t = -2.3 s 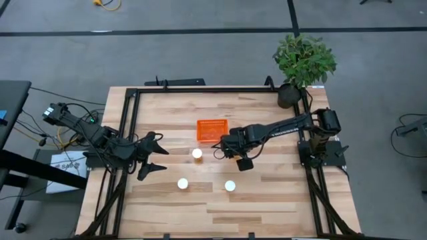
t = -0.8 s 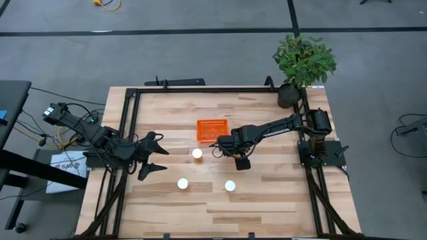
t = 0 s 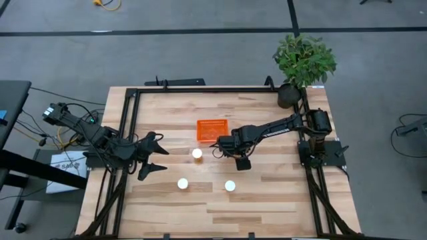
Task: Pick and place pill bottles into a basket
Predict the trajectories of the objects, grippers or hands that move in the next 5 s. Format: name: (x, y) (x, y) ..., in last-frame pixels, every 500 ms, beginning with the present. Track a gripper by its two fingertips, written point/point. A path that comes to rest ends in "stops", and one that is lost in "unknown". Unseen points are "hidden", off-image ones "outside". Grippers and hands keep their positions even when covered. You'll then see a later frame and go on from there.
robot's right gripper: (239, 159)/(237, 148) (238, 157)/(237, 150) (235, 153)/(234, 146) (231, 138)/(230, 131) (227, 132)/(226, 125) (221, 132)/(220, 124) (222, 135)/(220, 128) (224, 138)/(221, 131) stops

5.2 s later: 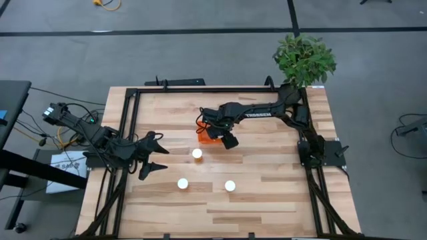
robot's left gripper: (169, 154)/(168, 167) (169, 154)/(168, 167) (169, 154)/(168, 167) (169, 154)/(168, 167) (169, 154)/(168, 167) (169, 153)/(168, 166) (172, 157)/(170, 171) (170, 169)/(165, 182) (179, 174)/(175, 188) (187, 170)/(184, 185) (188, 172)/(186, 186)
robot's right gripper: (223, 139)/(219, 132) (225, 140)/(221, 131) (225, 139)/(221, 131) (225, 138)/(221, 129) (229, 136)/(225, 127) (222, 128)/(221, 117) (227, 140)/(228, 128) (233, 162)/(235, 148) (250, 151)/(252, 137) (276, 122)/(280, 109) (276, 128)/(282, 117)

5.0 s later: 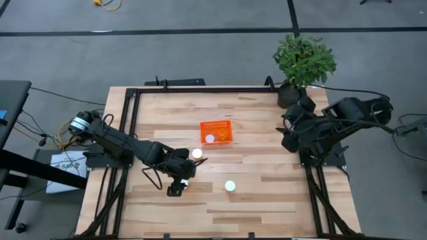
robot's left gripper: (188, 172)/(186, 186) (188, 174)/(185, 188) (185, 176)/(180, 190) (186, 176)/(180, 189) (185, 175)/(179, 190) (186, 176)/(179, 191) (186, 176)/(179, 190) (188, 177)/(180, 191) (187, 176)/(180, 190) (187, 177)/(181, 188) (186, 178)/(182, 187)

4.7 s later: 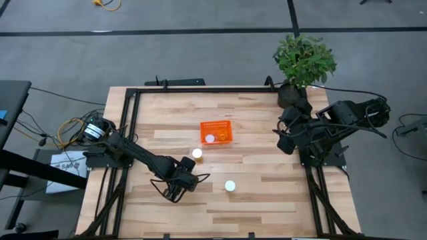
robot's left gripper: (186, 178)/(181, 187) (187, 179)/(183, 187) (192, 172)/(189, 181) (203, 151)/(202, 161) (205, 124)/(206, 133) (203, 110)/(204, 119) (206, 115)/(205, 124) (209, 120)/(208, 128) (208, 122)/(207, 129) (208, 122)/(208, 130) (208, 125)/(207, 133)
robot's right gripper: (273, 130)/(279, 119) (274, 131)/(279, 120) (274, 133)/(279, 122) (275, 130)/(279, 118) (275, 119)/(280, 108) (276, 103)/(282, 92) (276, 97)/(282, 86) stops

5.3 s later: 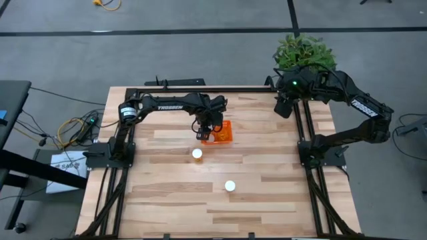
robot's left gripper: (209, 124)/(208, 132) (208, 124)/(207, 132) (207, 124)/(206, 133) (206, 124)/(205, 133) (205, 124)/(204, 133) (206, 124)/(204, 133) (206, 124)/(204, 132) (206, 121)/(204, 130) (196, 122)/(195, 131) (198, 131)/(199, 141) (197, 157)/(199, 168)
robot's right gripper: (275, 98)/(281, 87) (275, 98)/(281, 87) (276, 99)/(281, 88) (276, 100)/(281, 89) (276, 100)/(281, 89) (276, 101)/(281, 90) (275, 101)/(281, 90) (275, 101)/(281, 90) (276, 103)/(281, 92) (276, 111)/(281, 100) (274, 123)/(277, 112)

